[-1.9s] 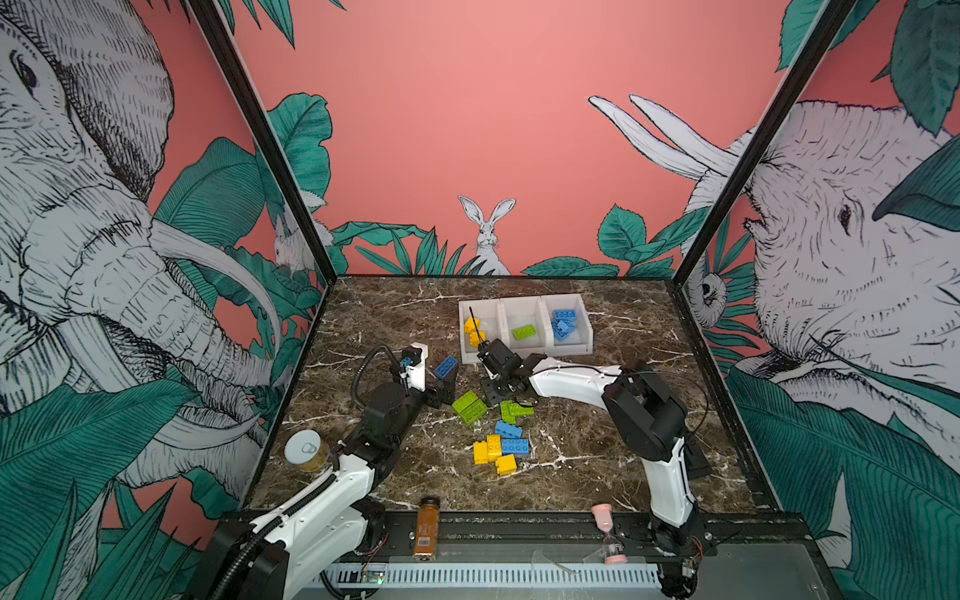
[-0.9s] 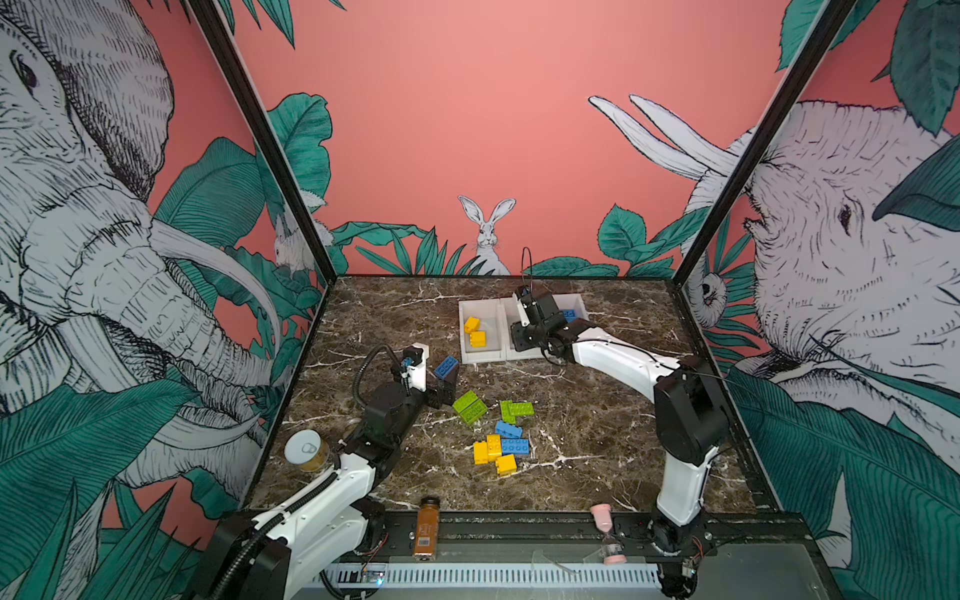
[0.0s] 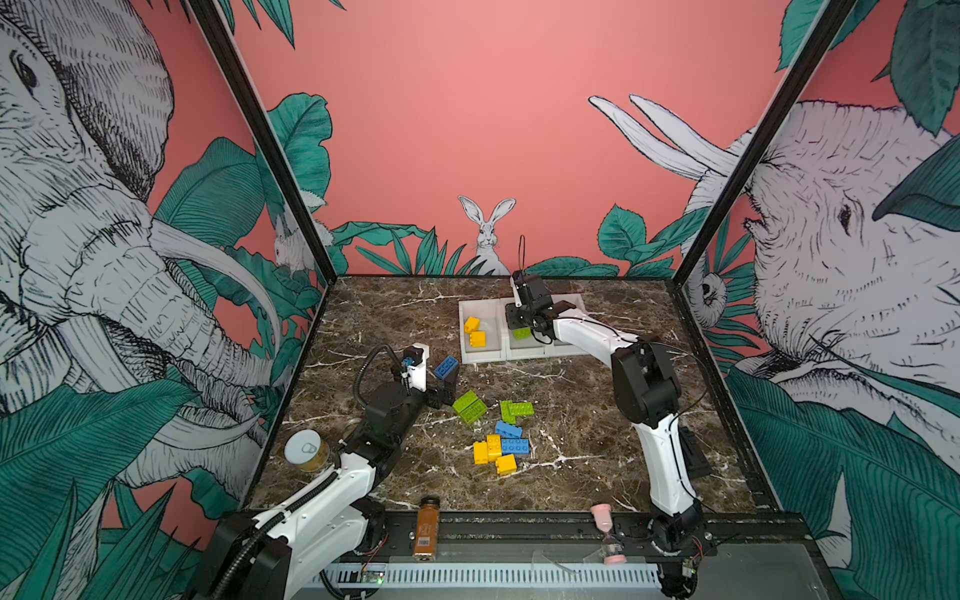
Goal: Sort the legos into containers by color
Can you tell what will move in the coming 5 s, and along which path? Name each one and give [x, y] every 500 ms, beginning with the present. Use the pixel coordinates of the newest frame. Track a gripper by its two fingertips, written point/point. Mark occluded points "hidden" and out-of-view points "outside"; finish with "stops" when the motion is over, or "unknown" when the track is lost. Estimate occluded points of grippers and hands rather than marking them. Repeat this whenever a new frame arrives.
robot's right gripper: [508, 312]/[521, 310] [512, 330]/[536, 325] [522, 402]/[543, 384] [513, 418]/[533, 399] [507, 414]/[529, 395] [532, 405]/[560, 392] [527, 401]/[555, 389] [529, 399]/[556, 392] [523, 411]/[545, 410] [516, 396]/[538, 396] [517, 387]/[534, 386]

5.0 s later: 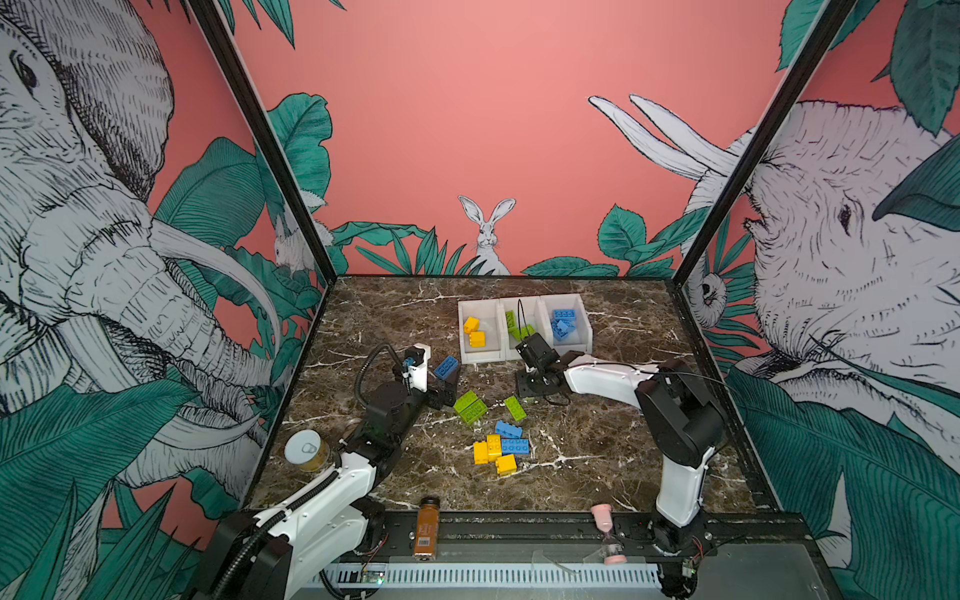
robot's right gripper: [517, 387]/[534, 386] [526, 389]/[537, 386] [521, 360]/[531, 358] [519, 314]/[528, 312] [512, 317]/[531, 312] [515, 358]/[536, 350] [512, 400]/[532, 390] [506, 406]/[525, 396] [509, 407]/[524, 399] [513, 403]/[524, 397] [513, 393]/[523, 388]

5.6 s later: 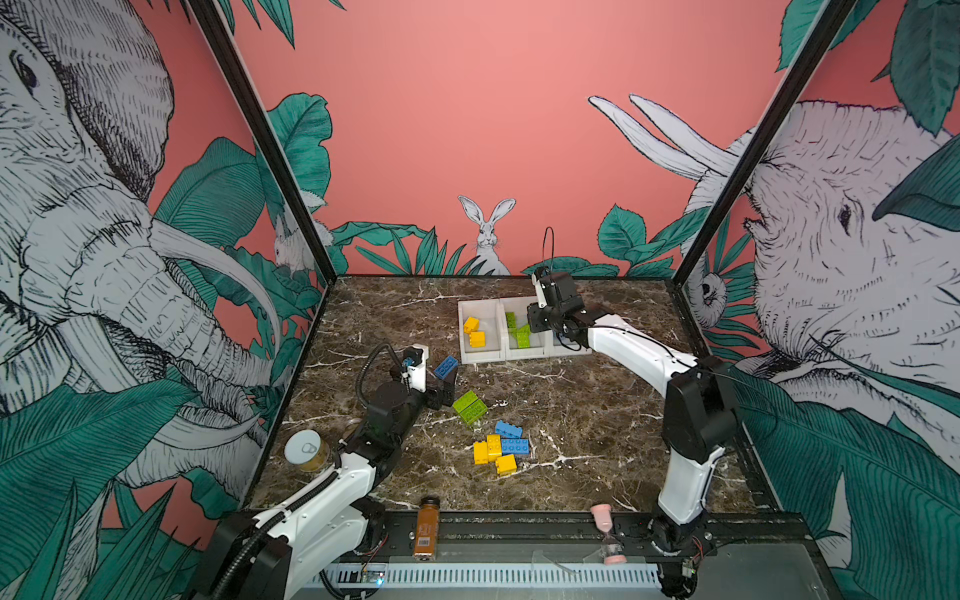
blue lego brick: [509, 429] [509, 429] [509, 429] [509, 429] hidden hidden hidden hidden [542, 369] [567, 319] [563, 329]
robot's right gripper: [529, 313]/[540, 311] [519, 319]/[535, 316] [515, 334]/[540, 326] [505, 408]/[524, 391] [500, 434]/[515, 414] [502, 435]/[513, 421] [503, 423]/[510, 415] [511, 406]/[516, 402] [540, 360]/[546, 358] [568, 313]/[574, 312] [563, 307]/[582, 305]

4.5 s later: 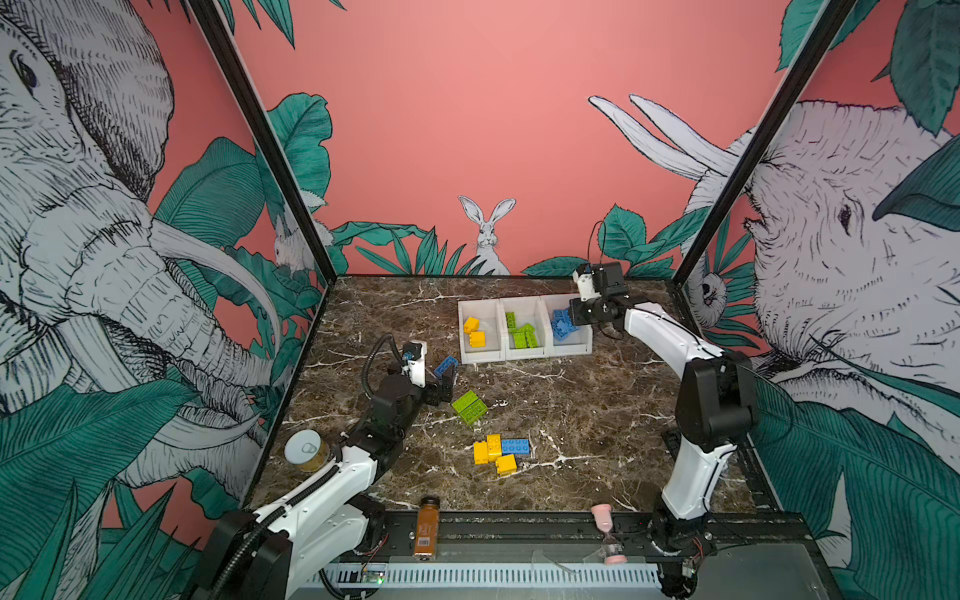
green lego brick: [474, 411] [474, 411] [474, 411] [474, 411] hidden hidden hidden hidden hidden [526, 322] [527, 322]
robot's left gripper: [418, 358]/[453, 365] [413, 360]/[449, 367] [407, 365]/[443, 367] [402, 366]/[439, 366] [395, 370]/[431, 368] stops
robot's right gripper: [568, 313]/[574, 312] [563, 307]/[582, 305] [505, 370]/[529, 356] [475, 400]/[500, 383] [459, 412]/[485, 392] [462, 421]/[485, 401] [465, 417]/[482, 402] [484, 380]/[503, 368] [508, 326]/[528, 319] [515, 321]/[535, 316] [504, 335]/[531, 326]

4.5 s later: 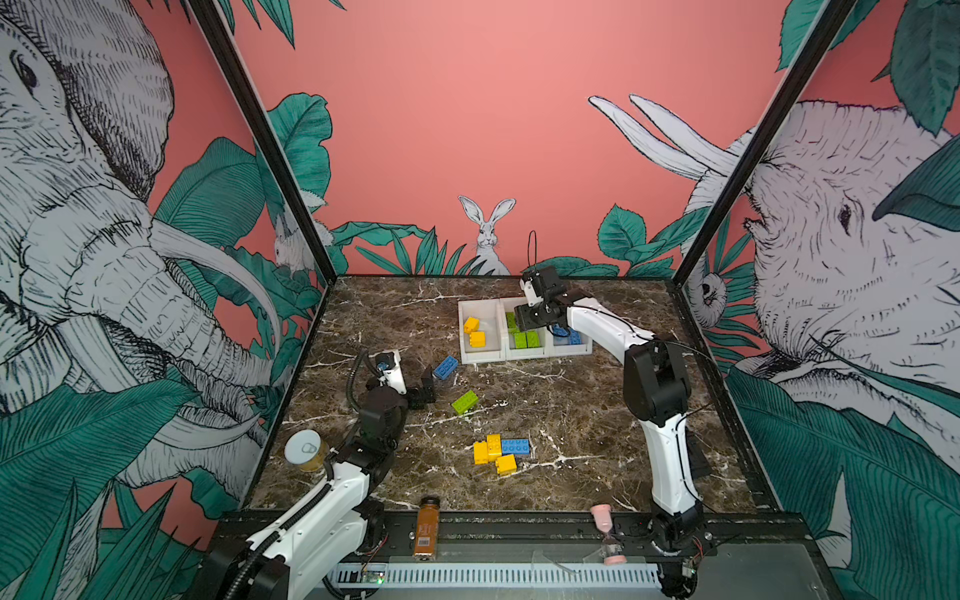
robot's right gripper: [515, 321]/[535, 316] [504, 335]/[532, 326] [455, 393]/[482, 375] [449, 402]/[475, 382] [450, 410]/[473, 391] [458, 405]/[476, 391] [483, 347]/[502, 337] [507, 311]/[527, 305] [505, 314]/[532, 308] [470, 325]/[498, 313] [417, 363]/[444, 346]

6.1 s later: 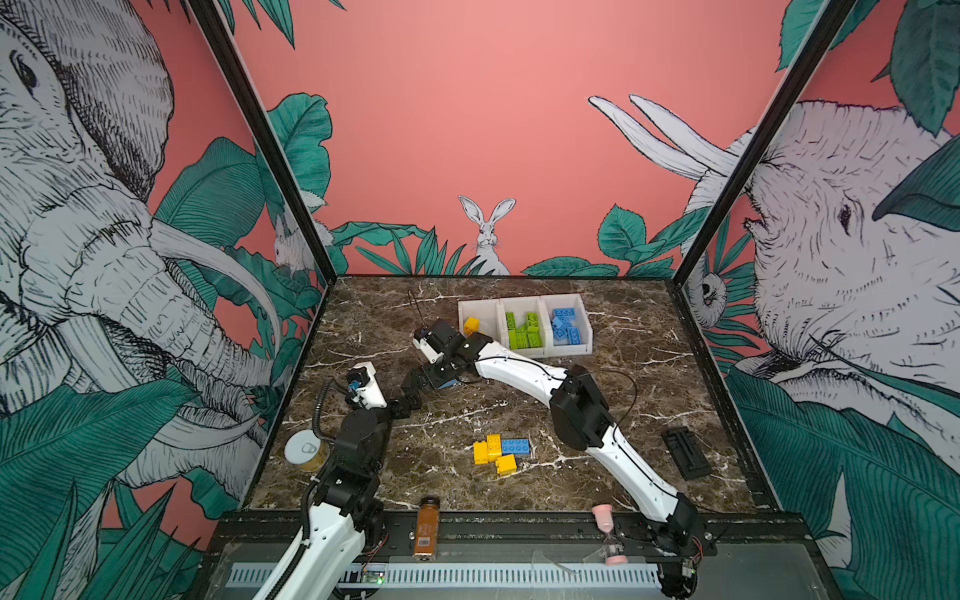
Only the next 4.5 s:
blue lego brick: [446, 381] hidden hidden hidden hidden hidden [558, 312] [563, 318] stops
robot's left gripper: [376, 374]/[414, 369] [373, 375]/[410, 369] [372, 375]/[409, 369] [372, 375]/[410, 369] [372, 376]/[409, 369] [377, 379]/[415, 374] [392, 373]/[428, 372] [413, 361]/[447, 365] [447, 397]/[477, 407] [468, 433]/[493, 443]
robot's right gripper: [416, 386]/[440, 371] [436, 405]/[460, 387] [440, 400]/[459, 384] [440, 401]/[453, 390] [445, 399]/[453, 393] [484, 345]/[493, 340] [549, 312]/[558, 310] [552, 315]/[577, 312] [584, 332]/[619, 330] [589, 361]/[624, 363]

